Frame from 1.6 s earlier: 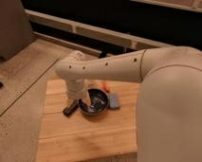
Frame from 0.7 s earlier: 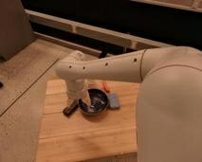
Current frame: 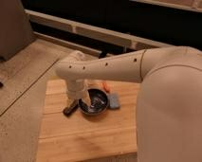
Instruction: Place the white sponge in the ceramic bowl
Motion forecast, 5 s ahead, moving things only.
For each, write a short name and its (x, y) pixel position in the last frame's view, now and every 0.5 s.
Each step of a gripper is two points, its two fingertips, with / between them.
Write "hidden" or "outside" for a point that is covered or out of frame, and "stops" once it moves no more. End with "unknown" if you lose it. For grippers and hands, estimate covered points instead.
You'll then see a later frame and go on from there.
robot's right gripper: (69, 108)/(89, 106) (73, 104)/(92, 102) (79, 92)/(97, 89) (85, 81)/(103, 78) (91, 78)/(110, 76) (95, 82)/(113, 80) (112, 82)/(129, 83) (111, 86)/(127, 85) (110, 86)/(126, 84) (116, 94)/(132, 92) (111, 96)/(126, 93)

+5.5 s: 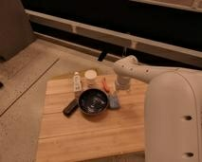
gray-blue sponge: (114, 101) (114, 101) (114, 101) (113, 102) (113, 103) (113, 99) (112, 95) (103, 93) (93, 98) (91, 102) (91, 103)
robot's right gripper: (112, 97)/(127, 95) (111, 100)/(126, 98) (109, 101)/(123, 99) (108, 102)/(122, 100) (111, 102)/(117, 101) (115, 97)/(116, 97) (108, 91)/(109, 91) (99, 90)/(100, 90) (89, 97)/(91, 97) (83, 102)/(92, 98) (81, 103)/(96, 97)

